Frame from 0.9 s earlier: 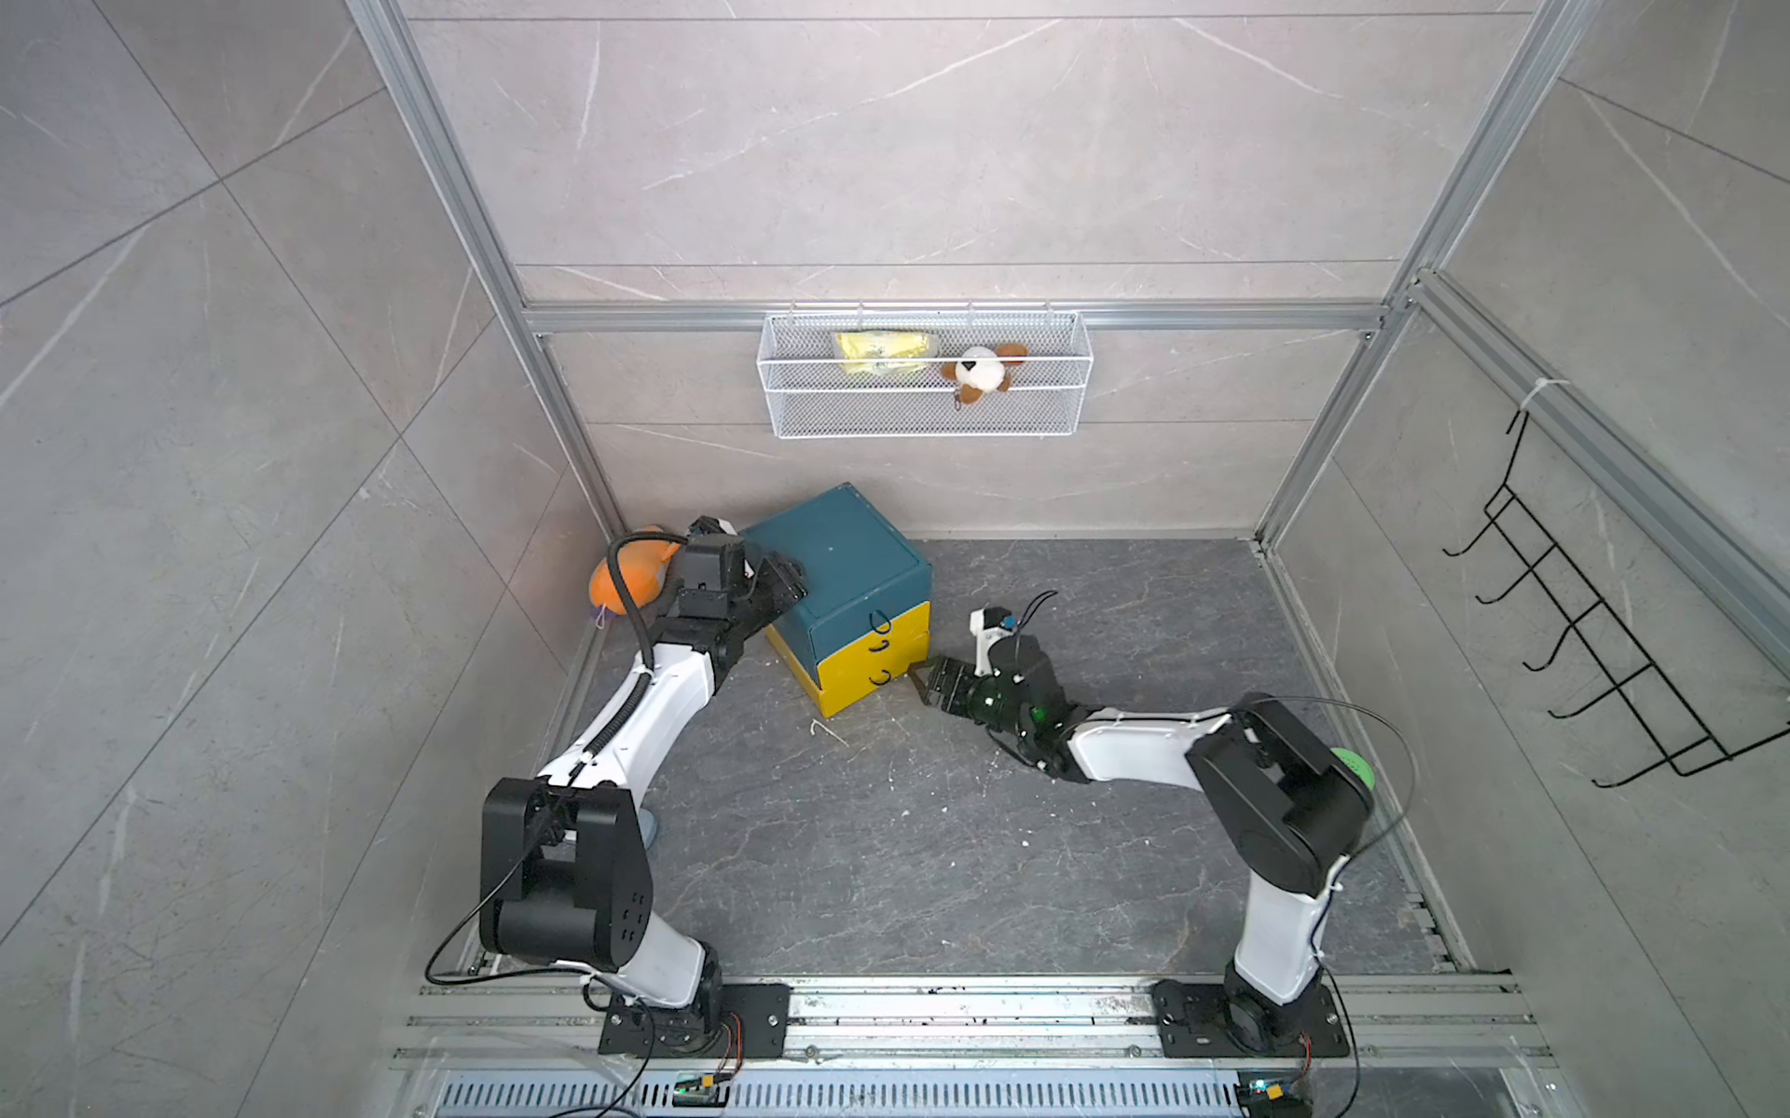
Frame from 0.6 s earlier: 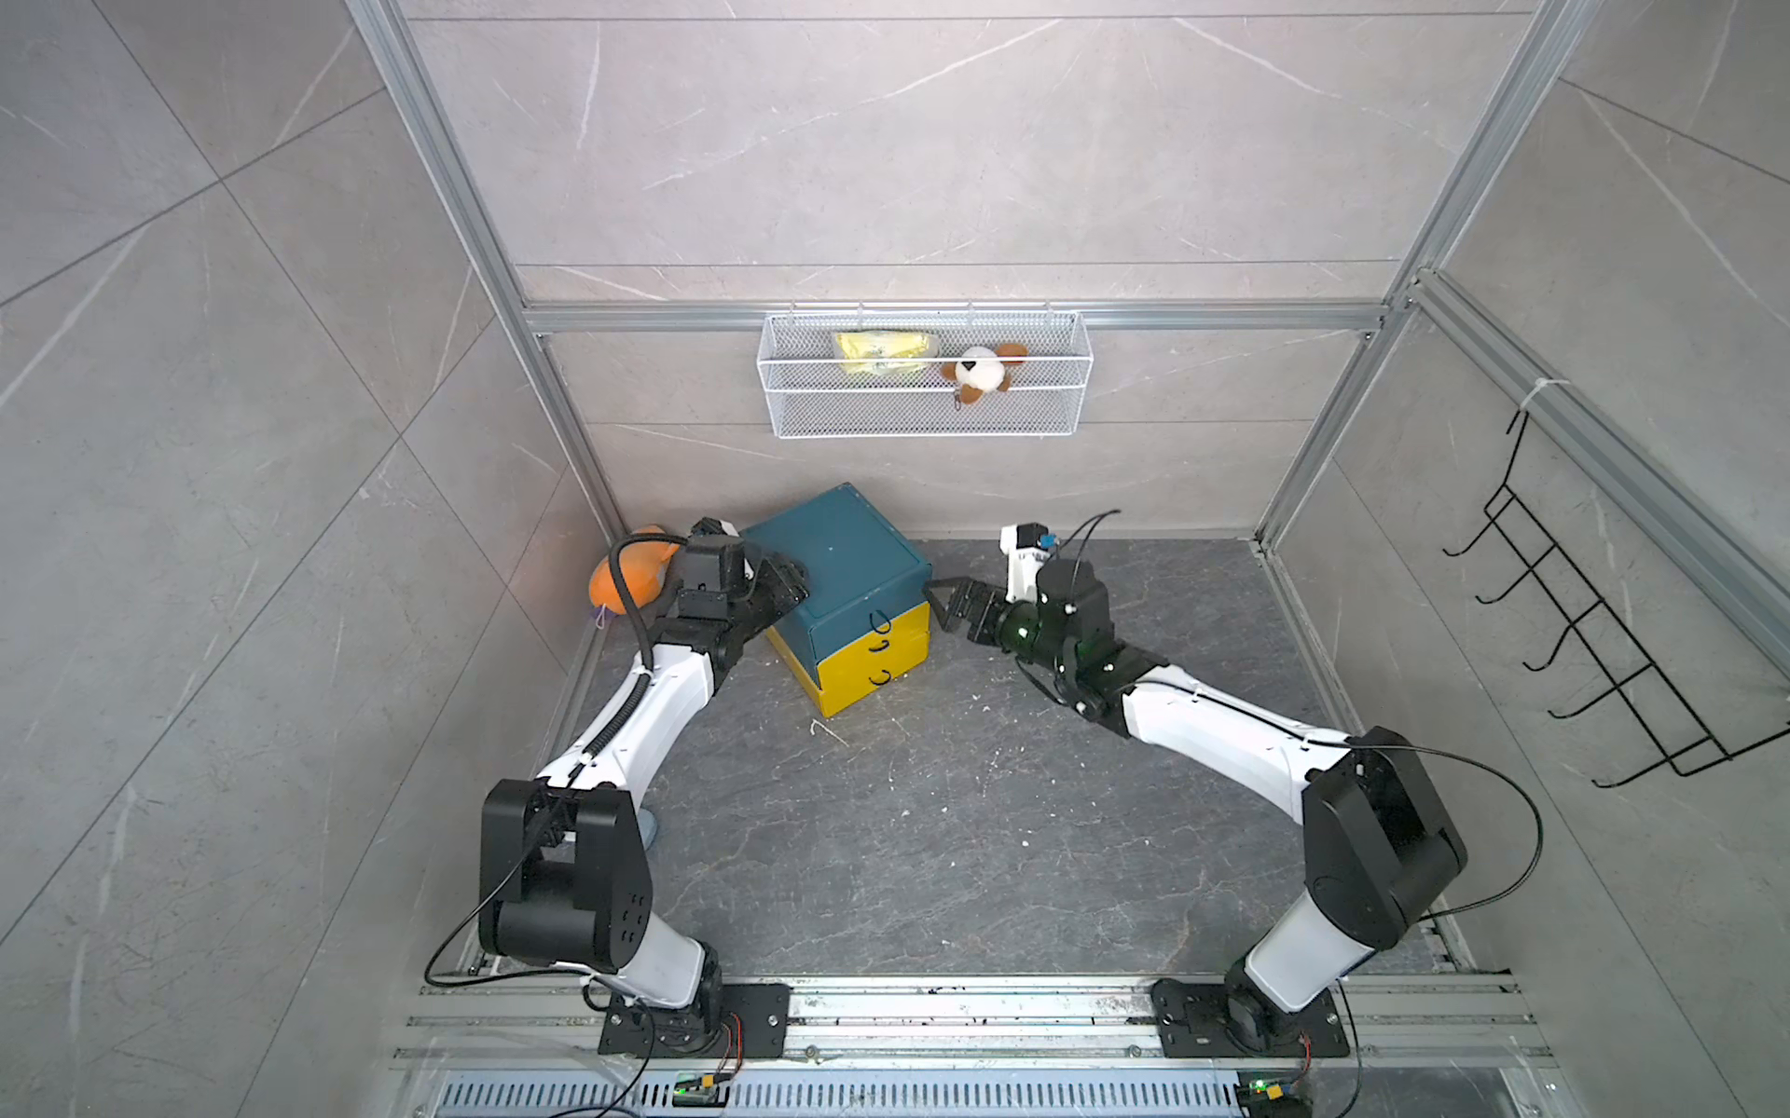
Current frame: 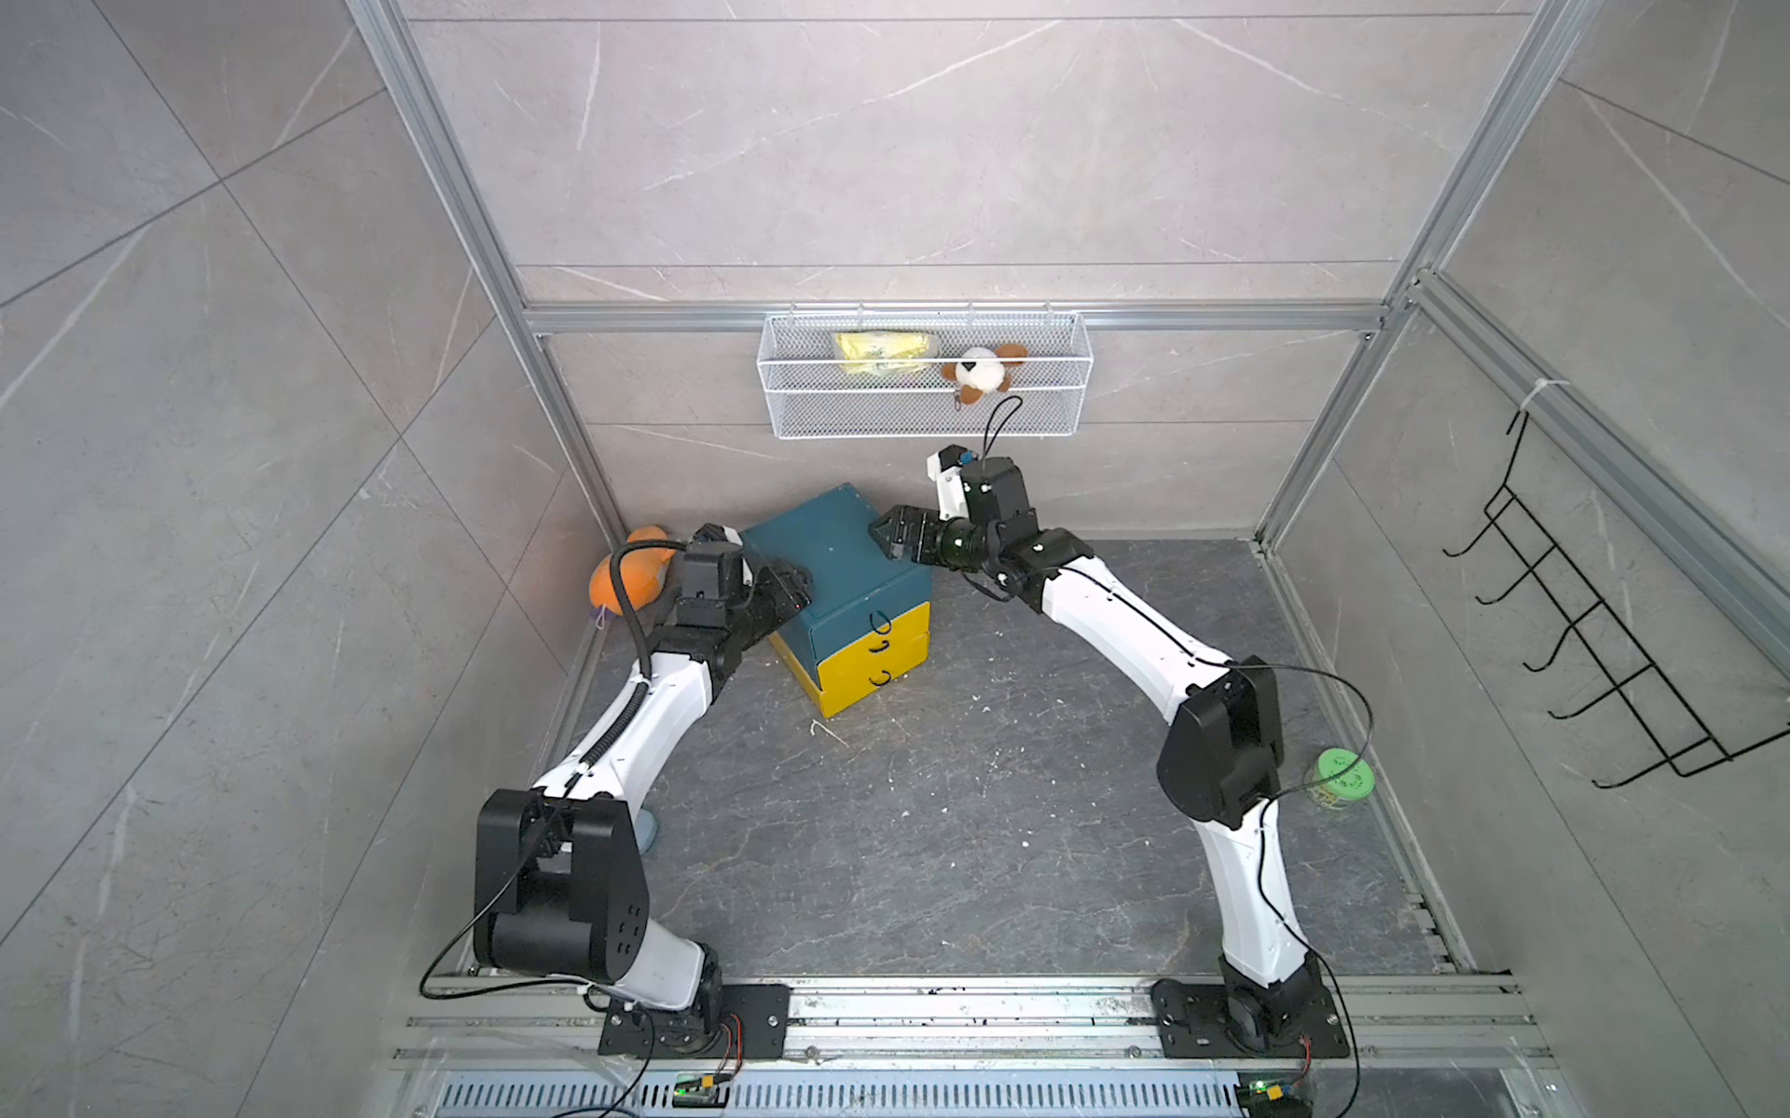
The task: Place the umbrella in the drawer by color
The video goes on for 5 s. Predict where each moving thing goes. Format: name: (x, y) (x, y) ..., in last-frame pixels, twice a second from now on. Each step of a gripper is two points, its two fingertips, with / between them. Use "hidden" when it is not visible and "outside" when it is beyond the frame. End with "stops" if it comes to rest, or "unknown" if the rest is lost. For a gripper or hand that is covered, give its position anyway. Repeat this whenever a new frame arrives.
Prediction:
teal and yellow drawer cabinet: (842, 595) (847, 593) (909, 593) (971, 612) stops
robot's left gripper: (780, 605)/(813, 580) (788, 600)/(822, 575) (845, 582)/(882, 563) (910, 589)/(950, 575) (896, 624)/(945, 614) (739, 622)/(821, 615) (712, 674)/(779, 679) (650, 696)/(724, 681) (642, 717)/(714, 697) (652, 699)/(721, 684) (660, 700)/(728, 686)
robot's right gripper: (870, 529)/(922, 535) (879, 562)/(922, 569) (934, 581)/(979, 592) (997, 607)/(1044, 620) (1017, 609)/(1072, 617) (1064, 624)/(1129, 614) (1112, 691)/(1189, 683) (1133, 706)/(1210, 709) (1144, 698)/(1220, 705) (1149, 690)/(1222, 696) (1138, 679)/(1206, 682)

